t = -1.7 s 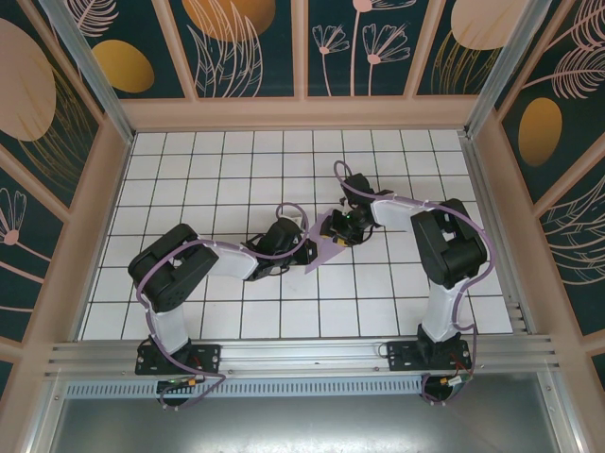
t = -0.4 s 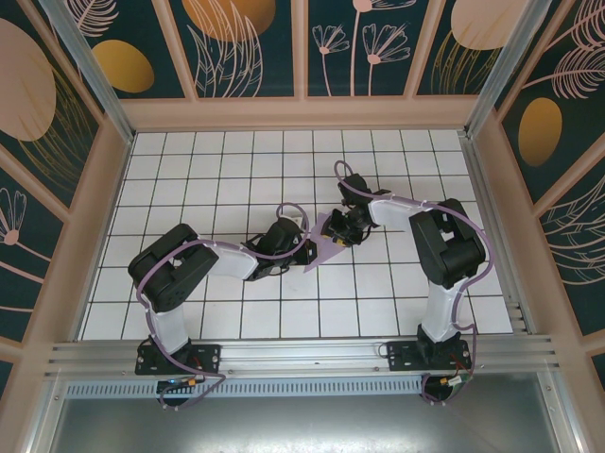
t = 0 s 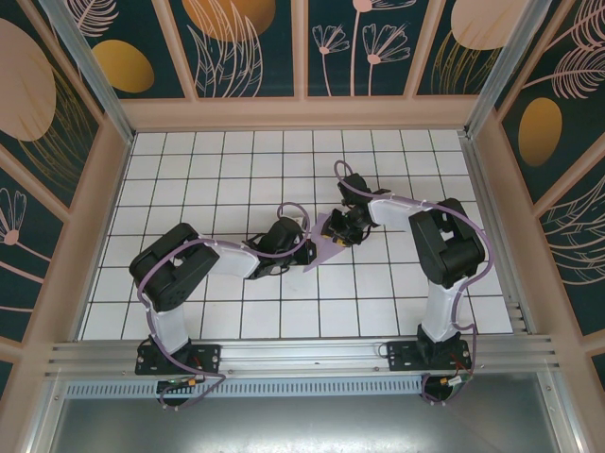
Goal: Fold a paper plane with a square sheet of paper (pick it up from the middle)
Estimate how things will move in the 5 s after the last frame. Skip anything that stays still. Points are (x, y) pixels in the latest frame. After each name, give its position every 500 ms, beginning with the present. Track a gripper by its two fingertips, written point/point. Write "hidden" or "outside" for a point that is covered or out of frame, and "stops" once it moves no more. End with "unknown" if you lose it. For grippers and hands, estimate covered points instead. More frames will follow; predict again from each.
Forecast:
robot's right gripper: (327, 239)/(336, 244) (327, 239)/(336, 244) (331, 224)/(340, 229) (319, 222)/(319, 222) (319, 237)/(320, 237) (323, 241)/(323, 241) (332, 238)/(332, 238) (336, 221)/(337, 222) (323, 235)/(323, 236) (355, 211)/(356, 212) (331, 224)/(332, 225)

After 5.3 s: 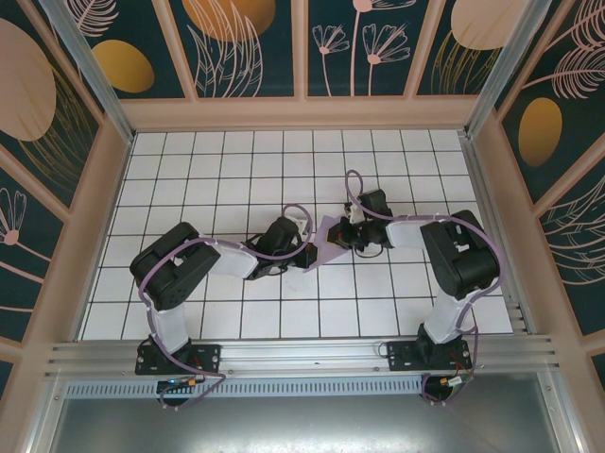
robot's left gripper: (316, 254)/(317, 254) (316, 245)/(318, 245) (320, 259)/(323, 258) (317, 264)/(320, 263) (313, 267)/(316, 266) (323, 249)/(327, 248) (320, 260)/(323, 259) (315, 266)/(317, 265) (309, 261)/(310, 261) (312, 267)/(312, 267) (310, 271)/(311, 271)

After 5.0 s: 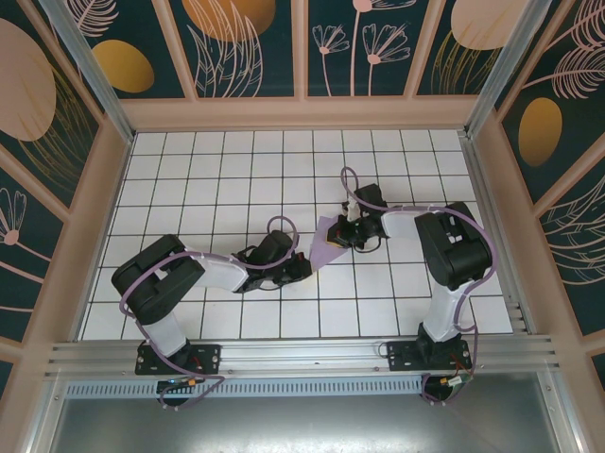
purple paper plane: (328, 241) (328, 241) (328, 241) (328, 241) (328, 241) (330, 236) (339, 225) (330, 236) (321, 249) stops
robot's left gripper: (310, 271)/(311, 271) (310, 271)/(311, 271) (310, 269)/(311, 269) (310, 268)/(311, 268) (310, 268)/(311, 268) (309, 269)/(310, 269) (309, 269)/(310, 268) (312, 254)/(313, 253) (313, 258)/(314, 258) stops
robot's right gripper: (327, 240)/(328, 241) (316, 243)/(316, 243) (315, 253)/(315, 254) (315, 254)/(315, 254) (312, 255)/(312, 255) (323, 248)/(323, 248) (352, 214)/(353, 214) (332, 231)/(332, 231) (319, 249)/(320, 249) (325, 236)/(326, 237) (324, 235)/(325, 235)

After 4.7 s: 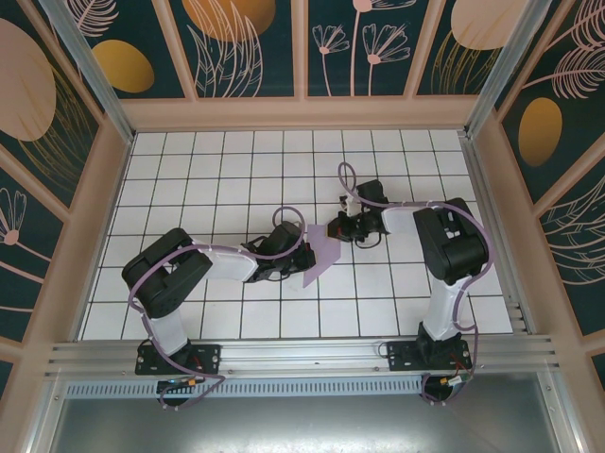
robot's left gripper: (312, 260)/(313, 260) (312, 260)/(313, 260) (312, 261)/(313, 260) (313, 261)/(313, 261) (306, 249)/(321, 246) (273, 236)/(300, 227) (265, 238)/(292, 229) stops
robot's right gripper: (327, 234)/(327, 234) (322, 240)/(322, 240) (324, 239)/(324, 239) (334, 218)/(334, 218) (339, 217)/(347, 221) (324, 239)/(333, 246) (314, 243)/(322, 248) (318, 243)/(327, 248) (321, 239)/(330, 245) (323, 238)/(333, 245) (319, 238)/(326, 243)

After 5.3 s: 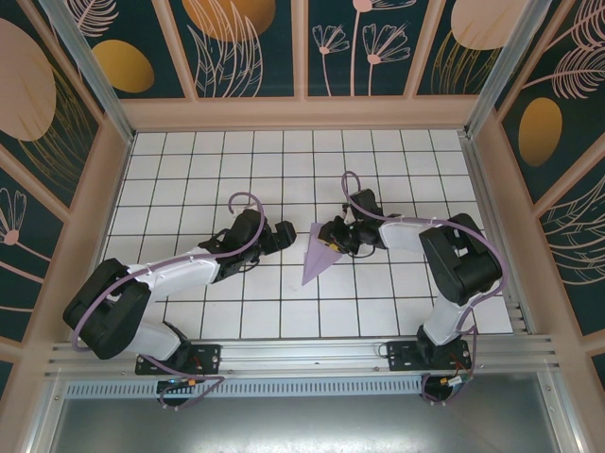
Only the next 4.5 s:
purple paper plane: (321, 249) (321, 249) (321, 249) (319, 238) (315, 211) (312, 207) (308, 208) (300, 212) (284, 219) (268, 226)
robot's left gripper: (262, 241)/(289, 231) (262, 241)/(289, 231) (262, 241)/(289, 231) (263, 244)/(290, 233) (282, 236)/(301, 224) (299, 227)/(309, 216) (301, 223)/(305, 219) (284, 216)/(285, 216) (236, 218)/(237, 218) (266, 227)/(287, 226)
robot's right gripper: (320, 238)/(327, 243) (323, 238)/(330, 243) (314, 238)/(320, 242) (314, 250)/(314, 250) (314, 211)/(315, 211) (306, 210)/(306, 211) (305, 207)/(305, 208) (318, 198)/(327, 205) (336, 199)/(352, 206) (345, 208)/(360, 216)

